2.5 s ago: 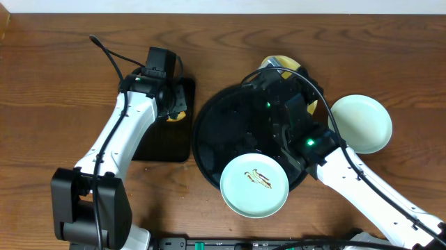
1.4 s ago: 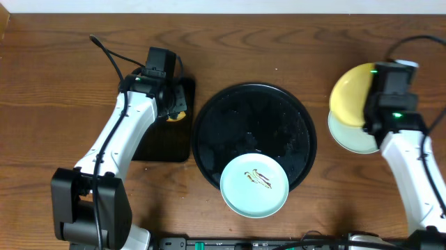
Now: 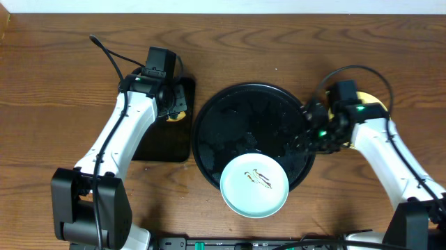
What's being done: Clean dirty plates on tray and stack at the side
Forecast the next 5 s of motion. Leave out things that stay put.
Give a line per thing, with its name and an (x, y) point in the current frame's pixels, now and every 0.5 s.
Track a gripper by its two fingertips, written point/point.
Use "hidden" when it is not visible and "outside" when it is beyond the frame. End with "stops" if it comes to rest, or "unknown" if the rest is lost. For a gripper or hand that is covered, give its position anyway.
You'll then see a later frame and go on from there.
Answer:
pale green plate: (254, 185) (254, 185) (252, 160) (250, 141) (252, 144) (253, 146) (253, 146) (253, 146) (252, 146) (252, 146) (253, 141)
green and yellow sponge: (176, 111) (176, 111) (190, 109) (209, 111) (245, 127) (262, 138) (268, 146) (259, 143) (246, 138) (233, 133) (212, 126)
robot's left gripper: (171, 106)/(172, 105) (171, 106)/(172, 105) (174, 106)/(175, 106) (209, 108)/(210, 108) (245, 126)/(246, 126) (260, 140)/(261, 140) (267, 146)/(268, 146) (264, 145)/(266, 145) (237, 128)/(238, 128) (228, 130)/(229, 130) (197, 115)/(198, 115)
robot's right gripper: (290, 148)/(302, 148) (284, 178)/(293, 177) (281, 157)/(281, 157) (281, 137)/(281, 137) (282, 140)/(282, 140) (282, 143)/(282, 143) stops

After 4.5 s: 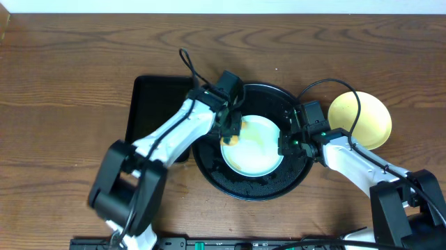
pale green plate: (252, 146) (253, 141) (255, 137) (260, 133) (270, 129) (280, 126) stops
green and yellow sponge: (233, 133) (212, 126) (191, 120) (179, 116) stops
robot's left gripper: (228, 130)/(229, 130) (197, 115)/(198, 115) (175, 113)/(176, 113) stops
robot's right gripper: (282, 143)/(282, 143) (279, 145)/(281, 145) (279, 143)/(279, 143) (287, 119)/(287, 119) (297, 108)/(297, 108) (291, 95)/(291, 95) (281, 99)/(284, 97) (305, 115)/(310, 114) (300, 133)/(306, 134) (309, 131)/(316, 132) (300, 133)/(310, 135)

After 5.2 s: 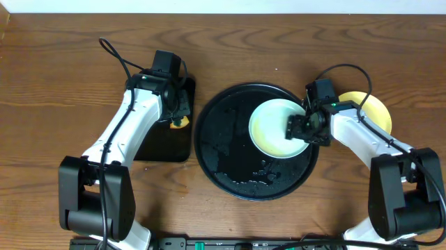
pale green plate: (279, 128) (275, 128) (271, 128) (272, 125) (274, 116) (271, 107) (270, 104) (288, 100) (323, 99) (354, 115) (360, 120)
green and yellow sponge: (179, 116) (179, 116) (179, 116) (179, 116) (179, 116) (179, 116) (179, 116) (179, 115) (177, 114) (170, 113) (169, 115)
robot's left gripper: (175, 113)/(176, 113) (175, 113)/(176, 113) (175, 113)/(176, 113) (175, 113)/(176, 113) (175, 113)/(176, 113) (175, 113)/(176, 113) (175, 113)/(176, 113) (175, 113)/(176, 113) (175, 110)/(176, 110) (163, 109)/(164, 109) (167, 108)/(168, 108)
robot's right gripper: (287, 133)/(312, 138) (298, 135)/(305, 136) (298, 135)/(298, 135) (299, 132)/(299, 132) (310, 104)/(310, 104) (285, 96)/(285, 96) (291, 88)/(291, 88) (307, 87)/(307, 87) (361, 88)/(361, 88) (401, 113)/(401, 113) (360, 110)/(370, 114)

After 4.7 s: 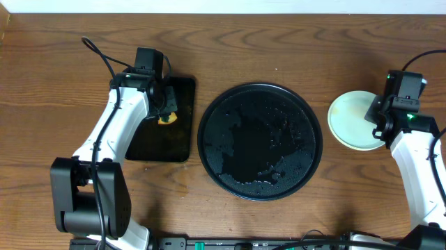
green and yellow sponge: (167, 112) (171, 116) (171, 119) (162, 119) (160, 121) (159, 119) (155, 118) stops
robot's left gripper: (163, 109)/(164, 109) (172, 111)/(173, 110) (158, 121)/(159, 121) (165, 120)/(166, 120) (152, 122)/(153, 122) (155, 117)/(159, 117) (141, 106)/(158, 104) (149, 107)/(156, 106) (150, 115)/(157, 114) (145, 107)/(163, 104) (138, 115)/(164, 111)
robot's right gripper: (387, 111)/(391, 113) (356, 113)/(366, 117) (355, 115)/(363, 119) (355, 116)/(363, 119) (355, 116)/(362, 120) (355, 117)/(362, 120) (355, 117)/(362, 120) (354, 117)/(362, 121) (354, 119)/(362, 122) (354, 119)/(362, 122) (337, 103)/(364, 110)

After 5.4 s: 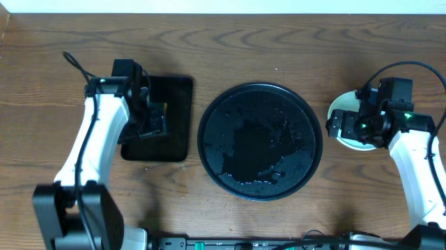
robot's left gripper: (136, 138)/(162, 132) (122, 140)/(153, 135) (114, 145)/(150, 140) (114, 145)/(150, 140) (114, 145)/(150, 140) (114, 145)/(150, 141) (114, 145)/(150, 141) (114, 145)/(150, 141) (114, 145)/(151, 141) (114, 152)/(150, 147) (123, 155)/(156, 152)
robot's right gripper: (327, 125)/(360, 132) (334, 129)/(372, 132) (332, 144)/(370, 147) (332, 144)/(370, 147) (333, 146)/(371, 148) (326, 138)/(367, 133) (319, 145)/(356, 140) stops

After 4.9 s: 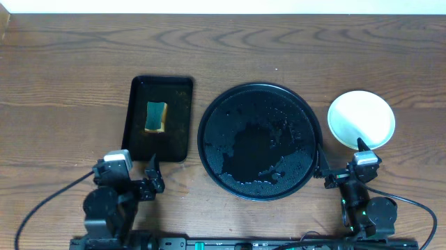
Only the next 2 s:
robot's left gripper: (122, 158)/(155, 155) (121, 139)/(155, 137) (123, 144)/(155, 141) stops

